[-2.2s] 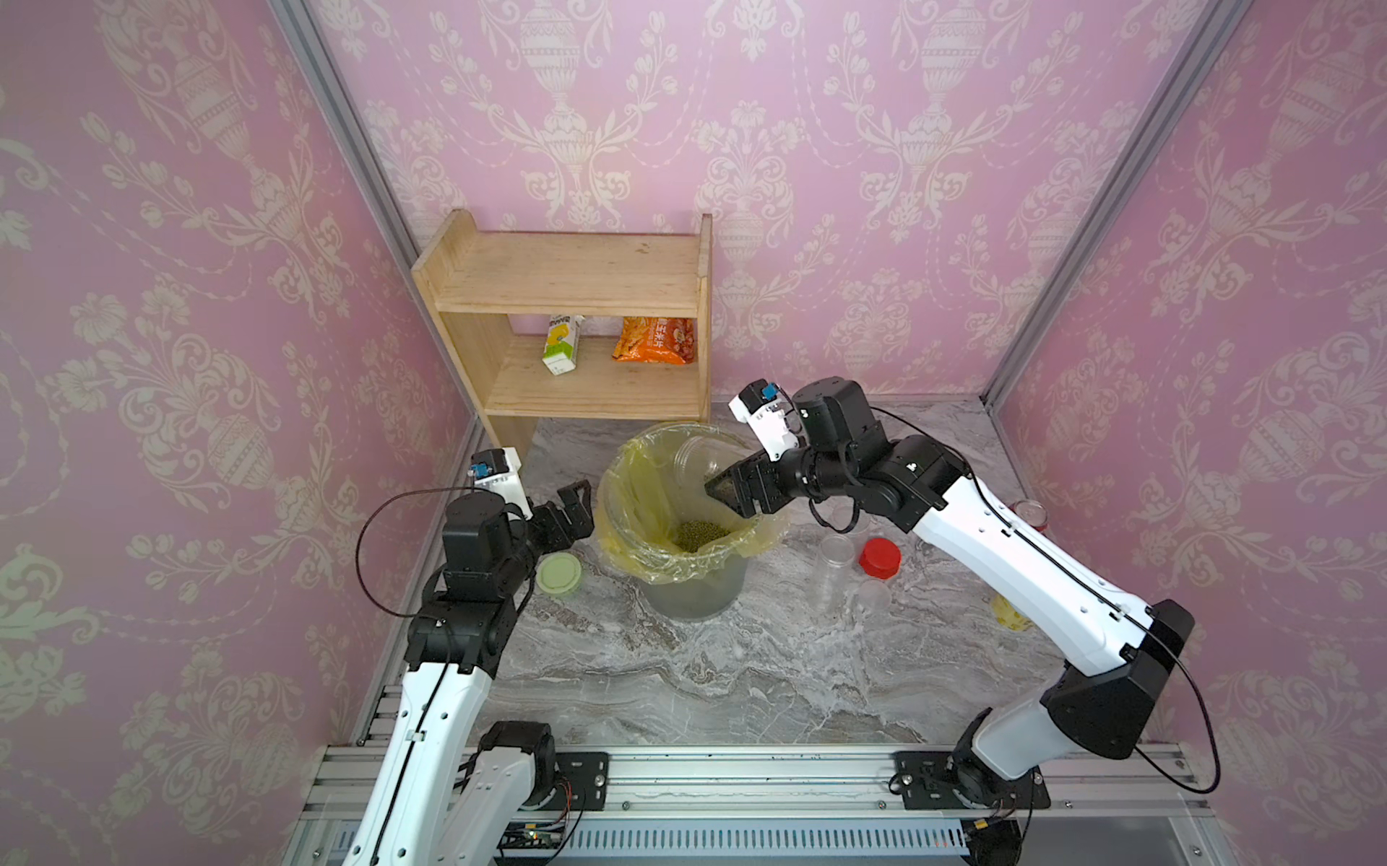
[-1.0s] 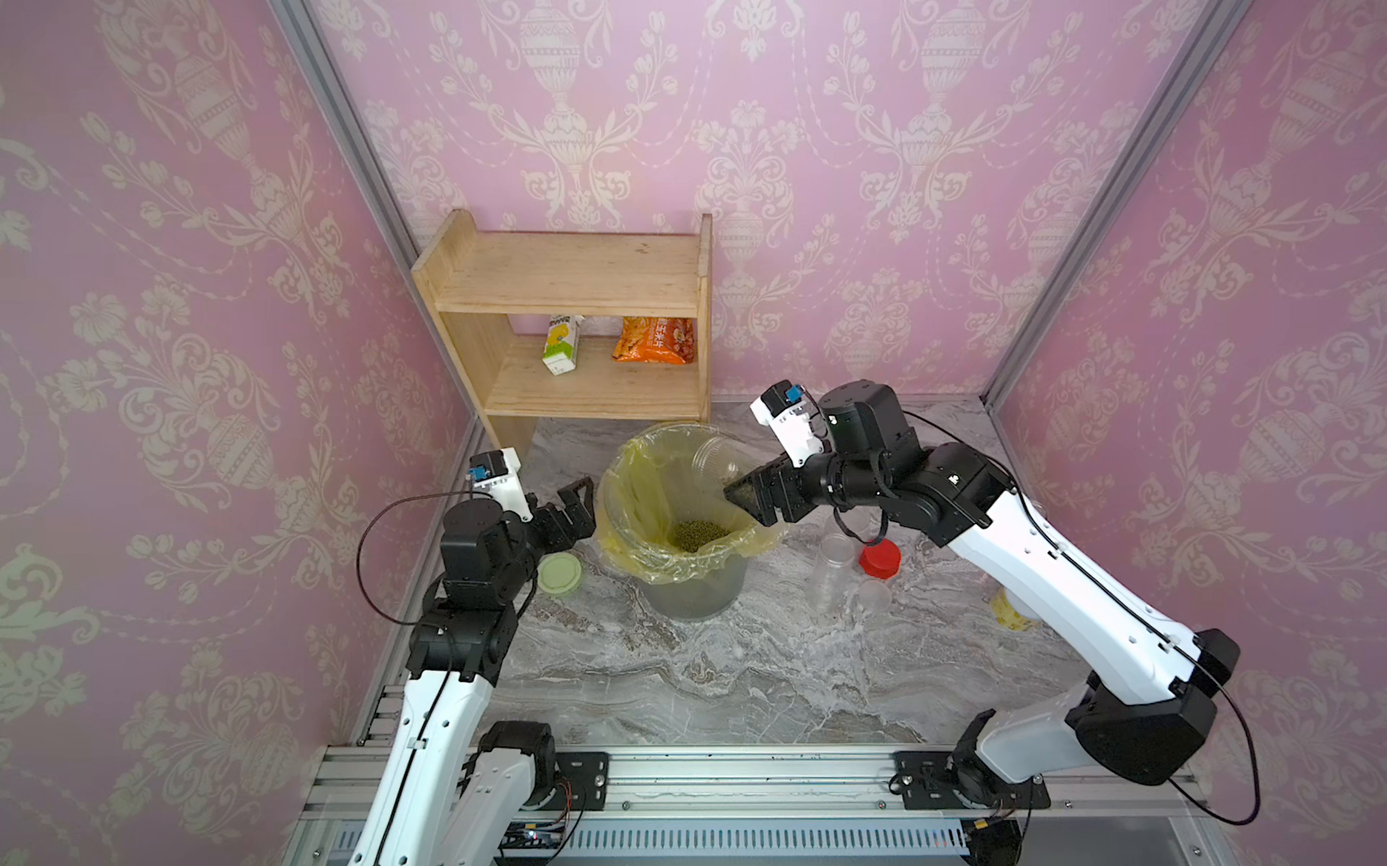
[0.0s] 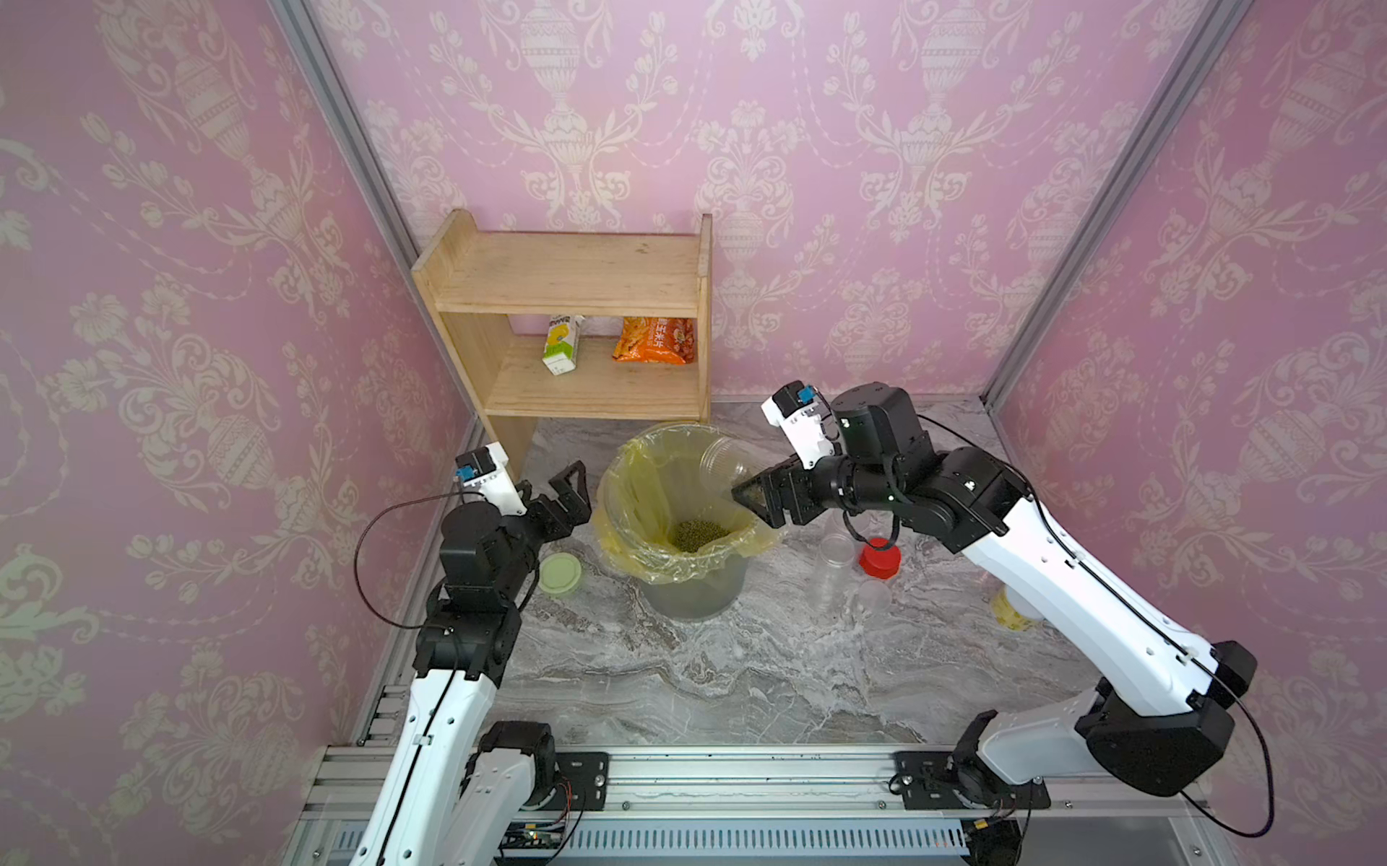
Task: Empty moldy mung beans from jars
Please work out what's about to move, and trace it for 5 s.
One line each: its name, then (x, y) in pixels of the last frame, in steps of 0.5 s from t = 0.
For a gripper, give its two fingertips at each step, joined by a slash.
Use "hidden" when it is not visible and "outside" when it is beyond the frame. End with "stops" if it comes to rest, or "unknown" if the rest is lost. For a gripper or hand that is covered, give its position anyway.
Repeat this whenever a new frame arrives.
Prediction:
clear plastic jar: (743, 472) (742, 467) (735, 477) (731, 474) (722, 468) (707, 455) (706, 459) (703, 463) (709, 463) (719, 437) (701, 403)
robot's left gripper: (531, 483)/(583, 465) (531, 479)/(583, 465) (534, 462)/(586, 458) (543, 462)/(591, 458) (542, 467)/(591, 462) (541, 467)/(590, 463) (540, 466)/(589, 462) (544, 466)/(592, 462) (573, 446)/(608, 450) (601, 423)/(617, 419) (634, 382)/(640, 372)
robot's right gripper: (735, 491)/(774, 469) (732, 499)/(772, 476) (724, 495)/(765, 472) (723, 492)/(763, 469) (720, 489)/(762, 466) (714, 493)/(756, 469) (701, 486)/(743, 461) (698, 465)/(740, 444) (717, 476)/(749, 452) (714, 458)/(744, 434) (691, 424)/(723, 392)

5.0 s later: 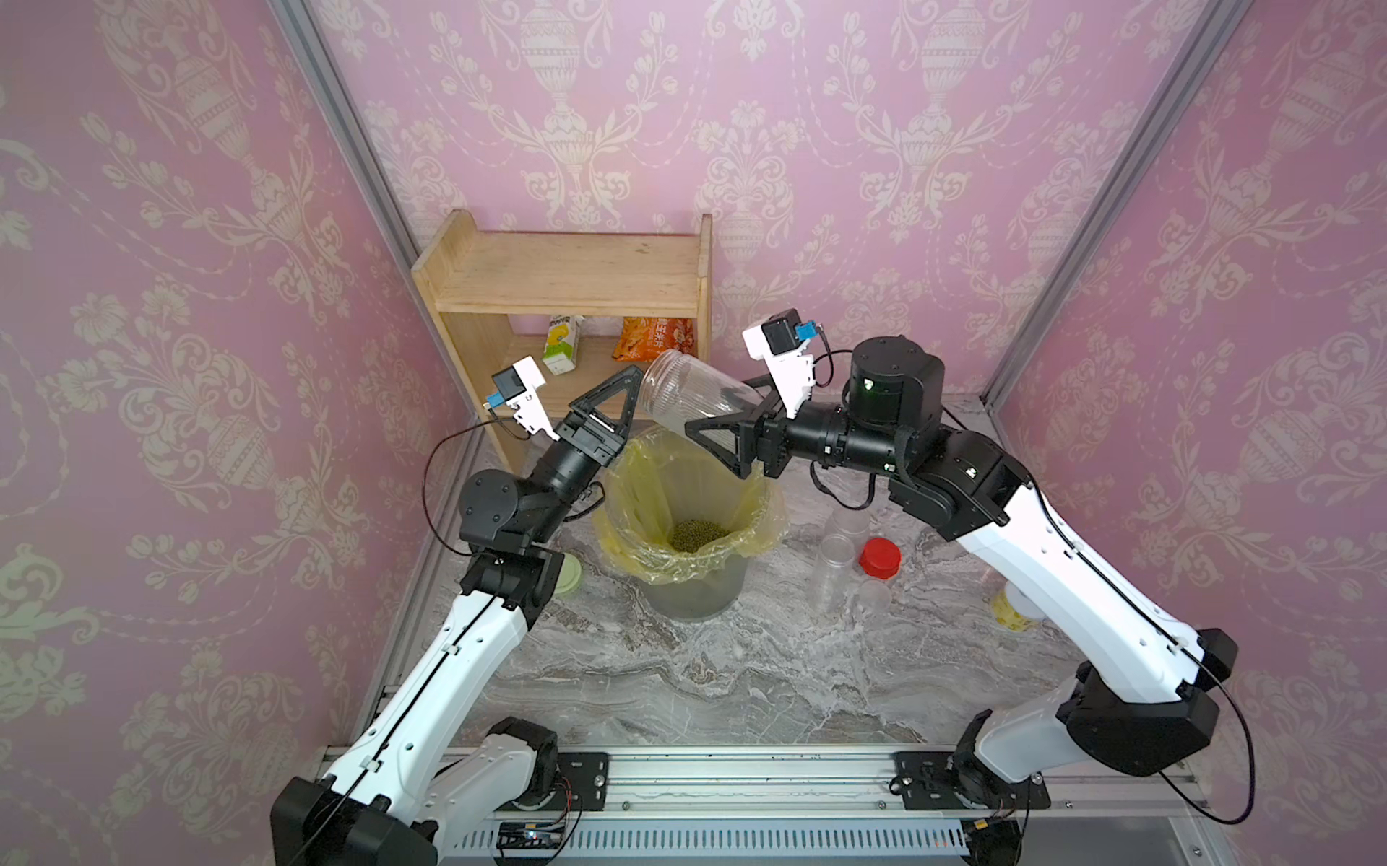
clear plastic jar: (700, 401) (693, 418) (696, 405) (709, 390) (707, 383) (698, 379) (695, 394) (691, 406) (688, 416) (683, 426) (681, 440)
robot's left gripper: (633, 380)/(639, 371) (660, 375)/(662, 362) (663, 369)/(668, 355) (687, 355)/(690, 342) (687, 346)/(692, 334) (674, 347)/(687, 333) (668, 367)/(687, 351) (664, 381)/(682, 363) (660, 391)/(680, 373) (656, 401)/(678, 383) (655, 406)/(681, 394)
robot's right gripper: (689, 426)/(721, 392) (676, 442)/(712, 406) (677, 426)/(717, 390) (677, 415)/(718, 378) (677, 412)/(717, 373) (669, 409)/(705, 372) (668, 424)/(699, 391) (666, 431)/(696, 403) (664, 440)/(692, 413) (661, 449)/(690, 422) (661, 454)/(692, 428)

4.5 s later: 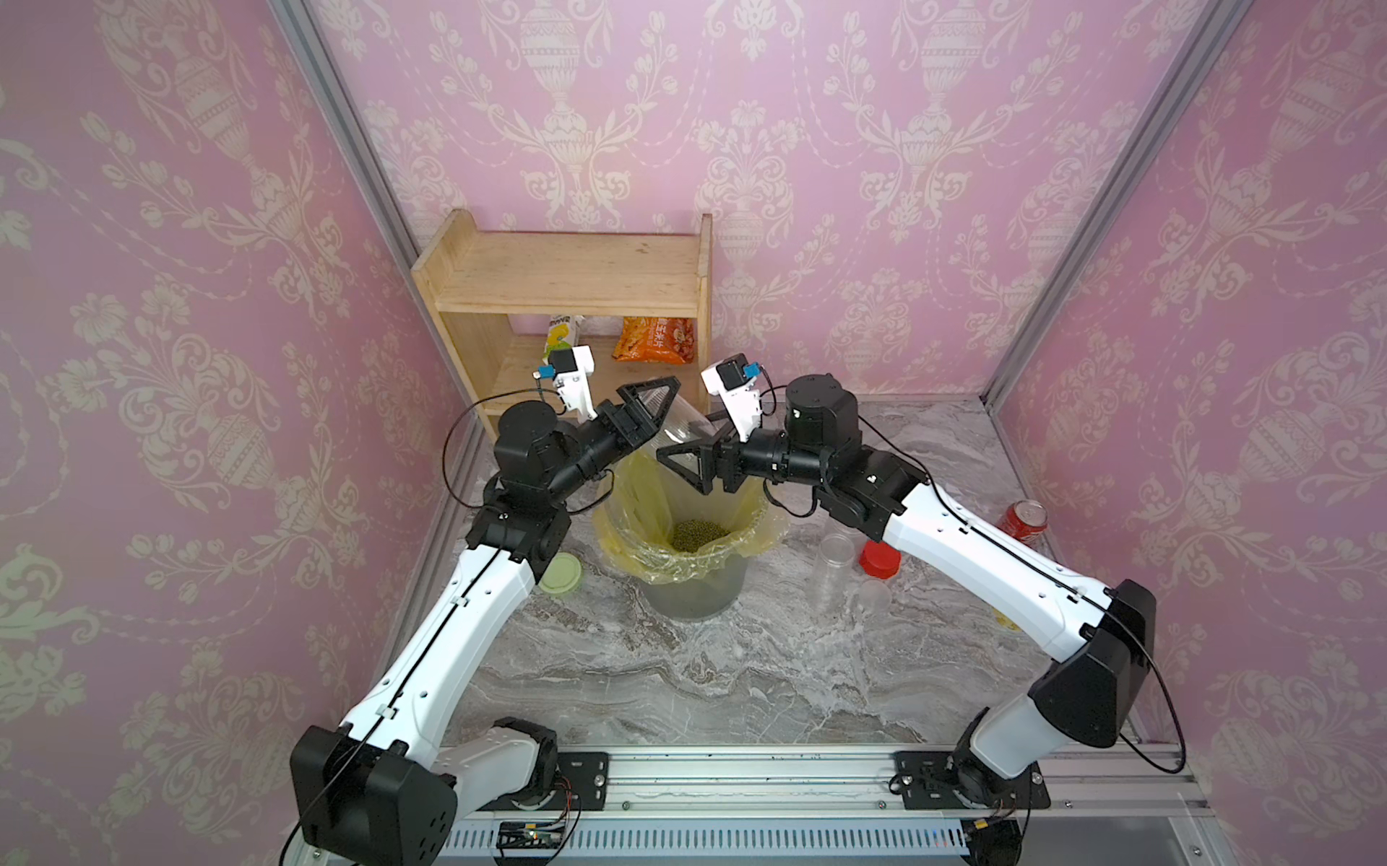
clear plastic jar: (683, 427) (681, 440) (678, 448) (673, 450) (663, 452) (629, 452) (595, 452) (569, 466) (557, 499) (544, 533) (534, 524)
robot's left gripper: (656, 402)/(678, 384) (655, 408)/(682, 396) (654, 422)/(683, 412) (651, 431)/(681, 420) (632, 402)/(665, 393) (569, 397)/(606, 385) (542, 399)/(584, 387) (515, 414)/(563, 402) (492, 476)/(544, 461) (499, 494)/(551, 481) (499, 492)/(549, 483)
robot's right gripper: (661, 450)/(690, 423) (661, 454)/(693, 428) (672, 446)/(711, 420) (695, 428)/(739, 406) (710, 431)/(755, 411) (736, 430)/(781, 410) (745, 433)/(790, 414) stops

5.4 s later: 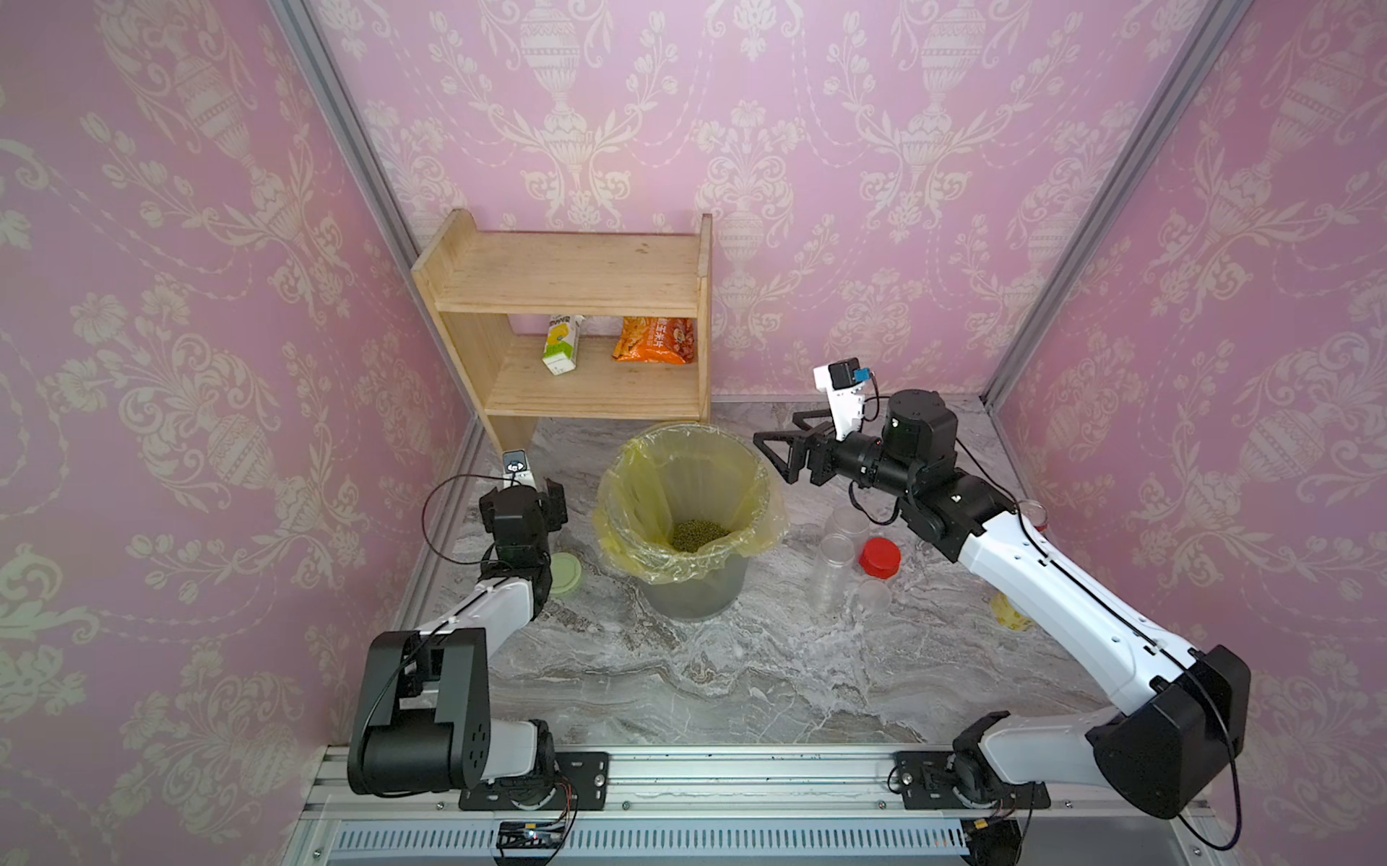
robot's left gripper: (498, 489)/(546, 481) (502, 487)/(549, 481) (502, 487)/(550, 481) (501, 483)/(549, 477) (502, 485)/(549, 478) (499, 481)/(549, 474) (492, 476)/(550, 467) (479, 457)/(541, 448) (484, 456)/(550, 448) (525, 490)/(588, 488) (533, 517)/(593, 516)
robot's right gripper: (755, 436)/(792, 417) (759, 437)/(795, 418) (762, 436)/(799, 417) (770, 434)/(807, 417) (779, 429)/(817, 414) (781, 431)/(818, 416) (785, 429)/(824, 414) (792, 428)/(832, 413) (815, 426)/(860, 412) (874, 502)/(935, 494) (902, 531)/(959, 538)

